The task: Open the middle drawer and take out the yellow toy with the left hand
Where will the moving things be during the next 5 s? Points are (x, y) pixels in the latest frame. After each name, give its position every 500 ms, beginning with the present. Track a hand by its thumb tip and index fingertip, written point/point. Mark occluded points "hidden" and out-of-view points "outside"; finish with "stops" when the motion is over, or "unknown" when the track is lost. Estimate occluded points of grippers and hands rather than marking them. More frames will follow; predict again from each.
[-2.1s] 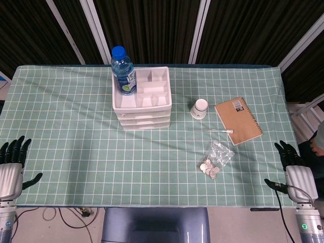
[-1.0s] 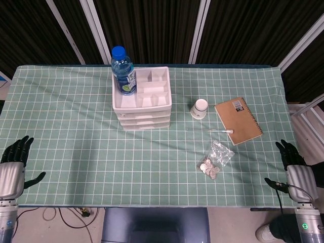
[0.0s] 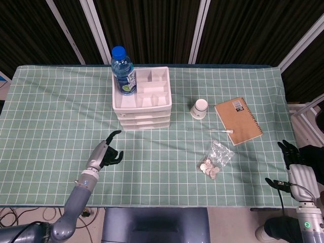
left hand: (122, 151)/(120, 131) (140, 147)/(138, 128) (151, 143)/(148, 125) (154, 139)/(151, 122) (152, 138)/(148, 122) (157, 137)/(153, 121) (158, 137)/(156, 123) (157, 141)/(157, 128) (154, 144)/(156, 130) (148, 140)/(152, 124) (144, 135)/(147, 121)

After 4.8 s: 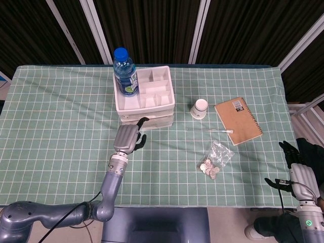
white drawer cabinet: (145, 98) (145, 98) (145, 99) (145, 104) (145, 108) stops
clear middle drawer: (147, 112) (147, 114) (147, 118) (145, 125) (143, 131) (143, 134) (142, 138) (141, 142) stops
blue water bottle: (126, 73) (126, 73) (126, 75) (128, 77) (130, 79) stops
round yellow toy: hidden hidden (148, 122) (146, 129) (143, 134) (143, 138) (142, 142) (141, 146) stops
small brass bell: hidden hidden hidden (128, 124) (126, 126) (125, 130) (124, 133) (124, 138) (123, 139) hidden hidden
left hand: (145, 135)/(148, 119) (142, 136)/(145, 122) (139, 137)/(142, 128) (134, 140)/(137, 134) (129, 143)/(132, 138) (129, 147)/(132, 143) (128, 151)/(132, 147) (127, 156)/(131, 152) (128, 161)/(131, 150) (134, 158)/(136, 142) (133, 151)/(135, 137)

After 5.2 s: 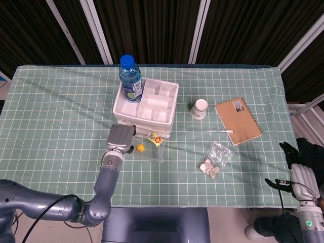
round yellow toy: (140, 147) (140, 147) (141, 148) (141, 148) (140, 147) (140, 148) (142, 147) (135, 143) (112, 147) (95, 161) (98, 168)
left hand: (133, 148)/(135, 135) (136, 151)/(139, 138) (139, 152)/(141, 142) (139, 152)/(141, 143) (139, 152)/(141, 143) (139, 152)/(141, 144) (140, 151)/(143, 142) (132, 148)/(136, 138) (109, 153)/(113, 142) (92, 166)/(95, 155) (96, 174)/(100, 161)

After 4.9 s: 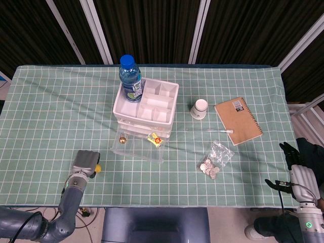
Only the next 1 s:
left hand: (95, 173)/(98, 162) (101, 176)/(105, 157) (95, 165)/(100, 136)

